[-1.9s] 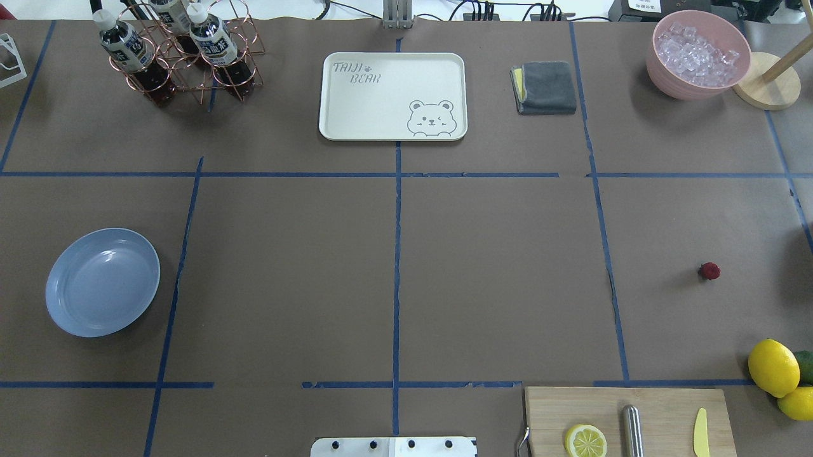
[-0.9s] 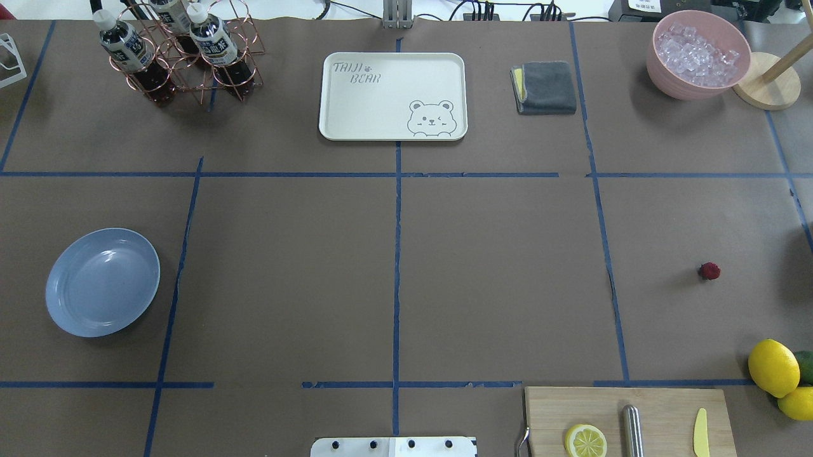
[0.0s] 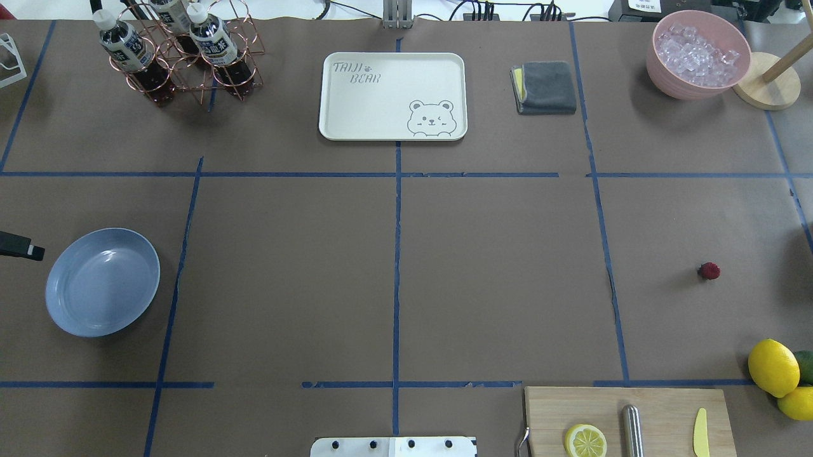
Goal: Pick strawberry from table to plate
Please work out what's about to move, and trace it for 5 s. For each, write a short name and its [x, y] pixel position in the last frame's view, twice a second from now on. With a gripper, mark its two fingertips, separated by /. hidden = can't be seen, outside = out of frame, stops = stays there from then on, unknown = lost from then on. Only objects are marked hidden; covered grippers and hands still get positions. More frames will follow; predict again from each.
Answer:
blue plate: [103, 282] [103, 282] [103, 282] [105, 285] [123, 263] [236, 203] [324, 211] [383, 262] [397, 278] stops
robot's left gripper: [15, 267]/[57, 267] [30, 279]/[67, 279] [43, 285]/[70, 285] [57, 285]/[60, 285] [67, 263]/[70, 263] [167, 192]/[169, 192] [301, 243]/[303, 242] [341, 288]/[343, 287] [335, 296]/[355, 286] [292, 251]/[337, 230] [220, 176]/[271, 162]
robot's right gripper: outside outside outside outside outside outside outside outside outside outside [740, 196]/[787, 198]

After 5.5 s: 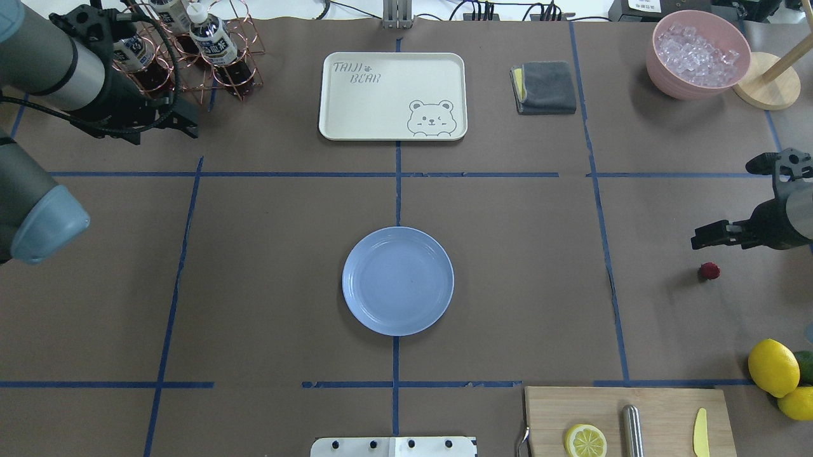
red strawberry: [709, 272] [709, 272] [709, 272] [709, 272] [709, 272] [709, 272] [709, 272] [704, 265] [687, 244] [631, 221] [511, 232]
robot's left gripper: [142, 138]/[195, 133] [110, 131]/[164, 131] [108, 131]/[162, 131] [108, 131]/[162, 131] [108, 131]/[162, 131] [108, 131]/[162, 131] [108, 131]/[161, 131] [108, 131]/[161, 131] [103, 126]/[157, 126] [64, 115]/[119, 120] outside/[55, 119]
robot's right gripper: [692, 242]/[738, 242] [686, 263]/[731, 262] [687, 268]/[729, 267] [686, 274]/[719, 272] [688, 274]/[712, 273] [688, 274]/[712, 272] [690, 273]/[714, 272] [692, 271]/[713, 270] [687, 251]/[703, 250] [602, 209]/[618, 209] [469, 231]/[487, 232]

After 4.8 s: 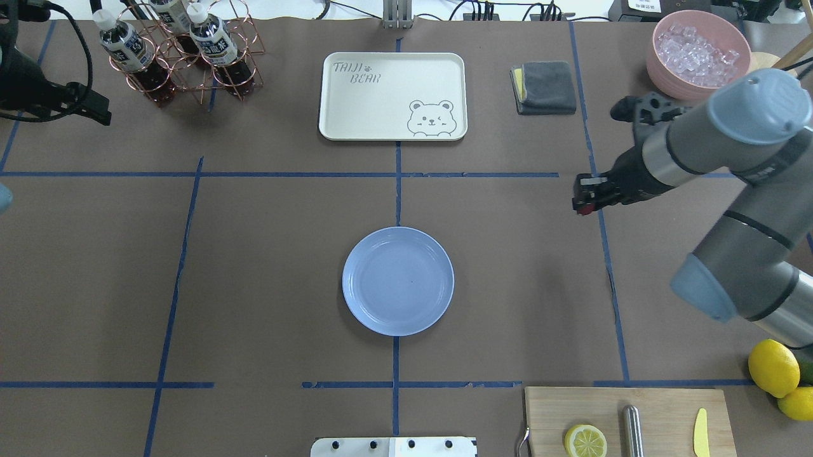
red strawberry: [584, 207] [435, 258] [418, 268] [402, 279] stops
robot's left gripper: [23, 111]/[79, 119] outside/[44, 118] outside/[40, 117] outside/[41, 118] outside/[41, 118] outside/[41, 118] outside/[33, 118] outside/[11, 131] outside outside outside
robot's right gripper: [527, 212]/[544, 213] [415, 256]/[433, 256] [387, 269]/[404, 268] [388, 278]/[405, 277] [388, 280]/[405, 279] [373, 271]/[419, 270] [449, 215]/[503, 217] [619, 158]/[674, 148] [804, 173]/outside outside outside

